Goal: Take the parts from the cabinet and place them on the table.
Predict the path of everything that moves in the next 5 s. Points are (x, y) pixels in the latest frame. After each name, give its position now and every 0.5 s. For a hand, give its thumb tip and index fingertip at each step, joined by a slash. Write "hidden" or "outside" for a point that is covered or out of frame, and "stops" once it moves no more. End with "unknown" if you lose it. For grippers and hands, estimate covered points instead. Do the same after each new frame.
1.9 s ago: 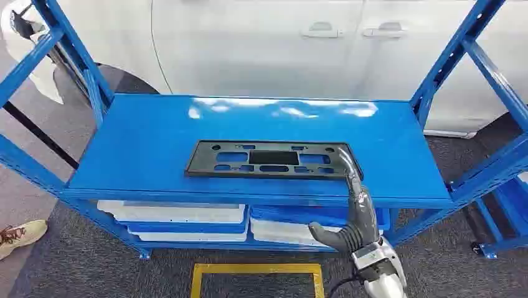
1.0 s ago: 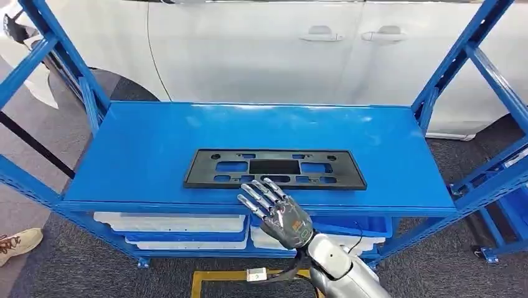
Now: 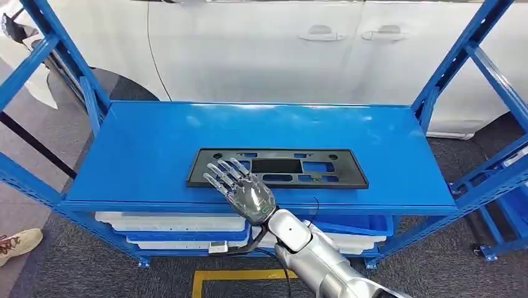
black license plate holder: (277, 168) (279, 167) (282, 166) (287, 158) (292, 150) (288, 146) (280, 122) (315, 105) (328, 133) (315, 151) (309, 169)
right robot hand: (233, 206)/(205, 175) (237, 192)/(211, 163) (245, 180)/(223, 153) (265, 172)/(253, 150) (285, 164)/(284, 147) (285, 159)/(283, 145) (277, 146)/(282, 135) (306, 157)/(323, 141) (312, 197)/(329, 173) (298, 221)/(318, 196) (294, 240)/(315, 214)

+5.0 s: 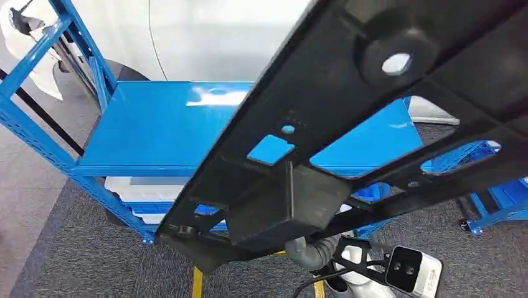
black license plate holder: (309, 169) (322, 175) (336, 181) (349, 183) (360, 182) (374, 182) (384, 185) (384, 177) (386, 181) (363, 184) (337, 178)
right robot hand: (294, 240)/(315, 214) (305, 244)/(326, 219) (316, 248)/(338, 223) (326, 250)/(347, 225) (333, 250)/(355, 226) (340, 252)/(362, 227) (346, 254)/(368, 229) (343, 246)/(366, 222) (342, 248)/(365, 225) (333, 250)/(355, 227) (322, 244)/(343, 221)

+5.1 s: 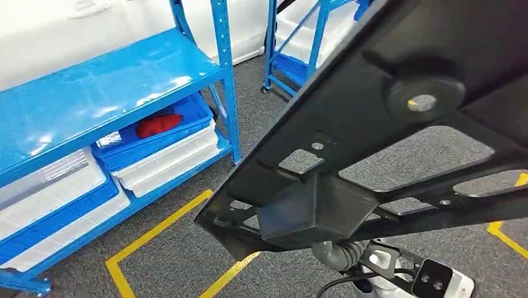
black license plate holder: (334, 177) (326, 169) (315, 156) (293, 150) (290, 151) (305, 156) (299, 153) (301, 148) (297, 148) (300, 143) (300, 142)
right robot hand: (320, 243)/(342, 219) (315, 237)/(337, 213) (304, 225)/(325, 203) (286, 210)/(310, 191) (288, 208)/(311, 190) (296, 215)/(322, 197) (293, 212)/(319, 193) (293, 210)/(319, 191) (289, 210)/(316, 191) (290, 205)/(316, 187) (290, 203)/(316, 186)

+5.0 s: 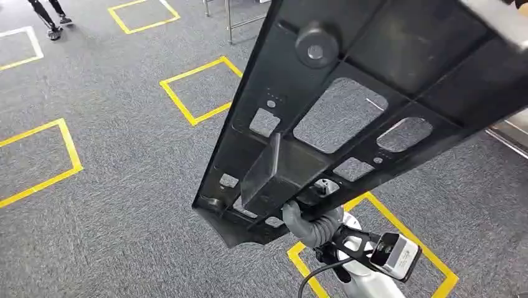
black license plate holder: (300, 142) (298, 141) (287, 145) (287, 148) (285, 150) (283, 149) (281, 148) (277, 151) stops
right robot hand: (290, 203)/(316, 186) (289, 200)/(314, 183) (280, 204)/(306, 188) (280, 207)/(306, 191) (279, 208)/(305, 192) (278, 207)/(304, 191) stops

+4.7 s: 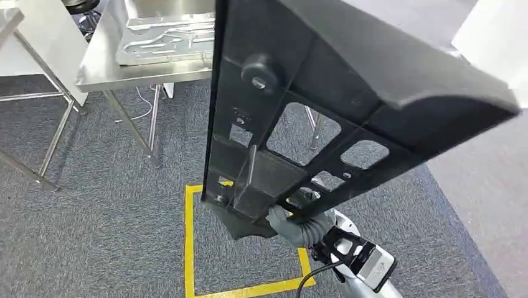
black license plate holder: (277, 154) (278, 154) (279, 154) (280, 154) (281, 156) (284, 158) (288, 162) (296, 160) (311, 143) (315, 86) (312, 64)
right robot hand: (275, 209)/(301, 193) (275, 209)/(301, 194) (275, 209)/(301, 194) (275, 210)/(302, 195) (276, 211)/(303, 196) (279, 214)/(305, 199) (282, 217)/(309, 202) (288, 216)/(315, 202) (301, 197)/(323, 182) (314, 122)/(323, 101) (311, 83)/(311, 62)

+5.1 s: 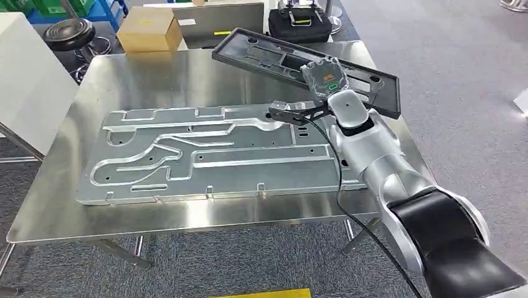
black license plate holder: (309, 71) (269, 116) (231, 163) (231, 163) (230, 164) (244, 164) (244, 160) (239, 147) (239, 129) (235, 106) (230, 87)
right robot hand: (305, 86)/(304, 67) (271, 131)/(266, 115) (240, 174)/(231, 157) (249, 169)/(248, 136) (257, 165)/(265, 115) (383, 204)/(424, 173) outside outside outside outside outside

